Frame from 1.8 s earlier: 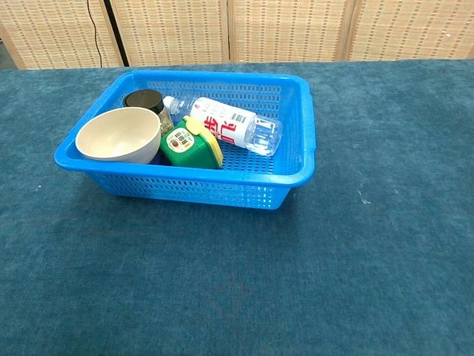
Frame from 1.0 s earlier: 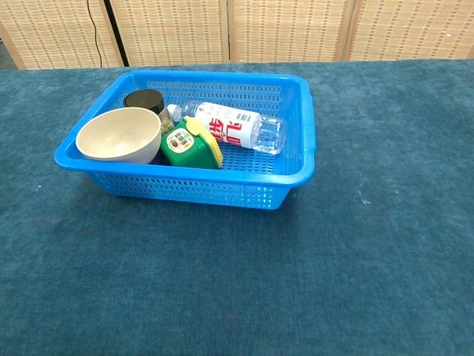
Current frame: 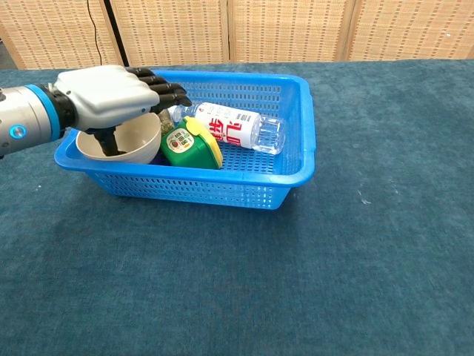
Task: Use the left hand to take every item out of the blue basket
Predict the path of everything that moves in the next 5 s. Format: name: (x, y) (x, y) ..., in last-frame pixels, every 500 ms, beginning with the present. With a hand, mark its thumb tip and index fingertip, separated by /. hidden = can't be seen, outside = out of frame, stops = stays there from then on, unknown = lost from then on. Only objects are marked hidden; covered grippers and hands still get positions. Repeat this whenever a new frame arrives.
beige bowl: (119, 138) (127, 138) (98, 62) (18, 62) (18, 129) (7, 142) (10, 145) stops
clear jar with black lid: (150, 117) hidden (147, 122) (147, 122) (147, 122) (147, 122) (147, 122) (147, 122) (150, 120) (140, 69) (91, 66)
left robot hand: (124, 154)/(190, 104) (164, 128)/(175, 129) (134, 45)/(145, 44) (30, 49)/(41, 46) (12, 121)/(37, 70) (33, 119)/(63, 46) (98, 121)/(138, 43) (129, 138)/(165, 68) (144, 144)/(169, 99) (136, 92)/(157, 46) (89, 86)/(105, 43)

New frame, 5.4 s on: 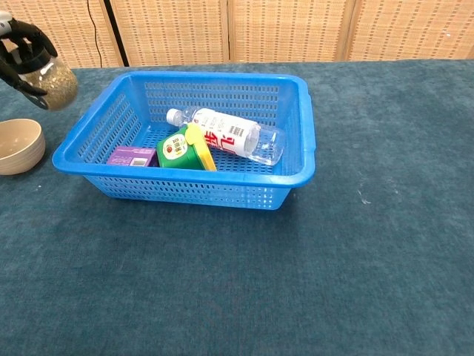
clear jar with black lid: (46, 75) (81, 105) (81, 105) hidden (81, 105) stops
green tub with yellow lid: (186, 153) (186, 153) (186, 153) (186, 153) (186, 153) (198, 150) (206, 139) (164, 77) (51, 89) (4, 170) (7, 210)
clear bottle with red and white label: (227, 134) (227, 134) (227, 134) (227, 134) (227, 134) (228, 126) (225, 123) stops
left robot hand: (45, 93)/(56, 55) (68, 108)/(89, 39) (118, 133)/(174, 48) (142, 163)/(196, 94) (156, 165)/(205, 101) (171, 161)/(213, 120) (180, 151)/(220, 110) (138, 91)/(175, 39) (31, 104)/(60, 50) (0, 171)/(8, 113) outside

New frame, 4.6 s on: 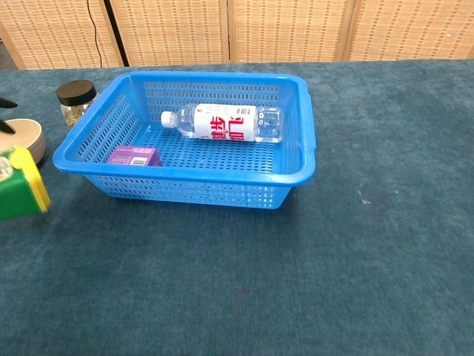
green tub with yellow lid: (9, 185) (7, 217) stops
clear bottle with red and white label: (225, 122) (224, 124) (224, 124) (224, 124) (224, 124) (217, 138) (219, 108) (181, 113) (147, 170) (152, 249) (168, 278)
left robot hand: (0, 174)/(16, 105) outside outside (153, 137)/(198, 61) (192, 151)/(231, 88) (213, 157)/(236, 116) (218, 128)/(238, 84) (169, 142)/(199, 83) (119, 198)/(166, 136) (118, 263)/(175, 218) (131, 282)/(197, 239)

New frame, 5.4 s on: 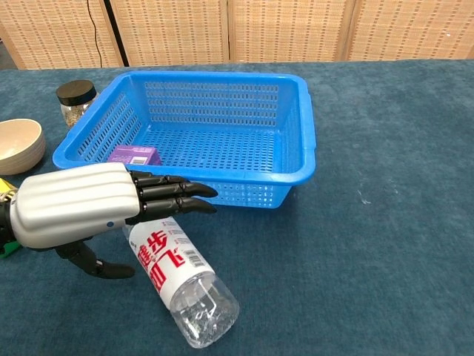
purple packet: (133, 162) (133, 162) (133, 162) (133, 162) (132, 160) (128, 158) (127, 156) (127, 156) (148, 154) (169, 151) (169, 151)
left robot hand: (133, 272)/(216, 210) (137, 213)/(210, 126) (148, 154)/(207, 68) (159, 151)/(216, 90) (143, 168)/(209, 125) (143, 160)/(207, 119) (173, 139)/(231, 80) (126, 148)/(192, 100) (150, 151)/(212, 102) (171, 140)/(232, 85) (151, 145)/(216, 92)

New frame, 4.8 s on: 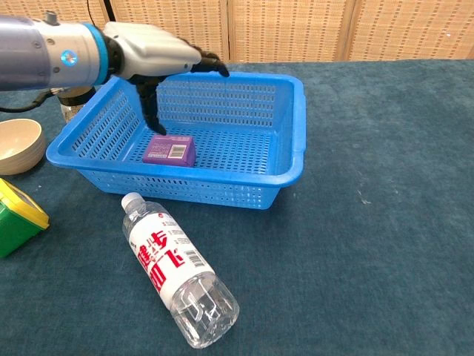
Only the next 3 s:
purple packet: (169, 151) (169, 151) (176, 145) (154, 105) (74, 53) (2, 93) (9, 121)
left robot hand: (164, 133)/(227, 75) (131, 163)/(199, 117) (154, 158)/(207, 123) (144, 118)/(180, 84) (81, 62)/(118, 18) outside (0, 132)/(24, 97)

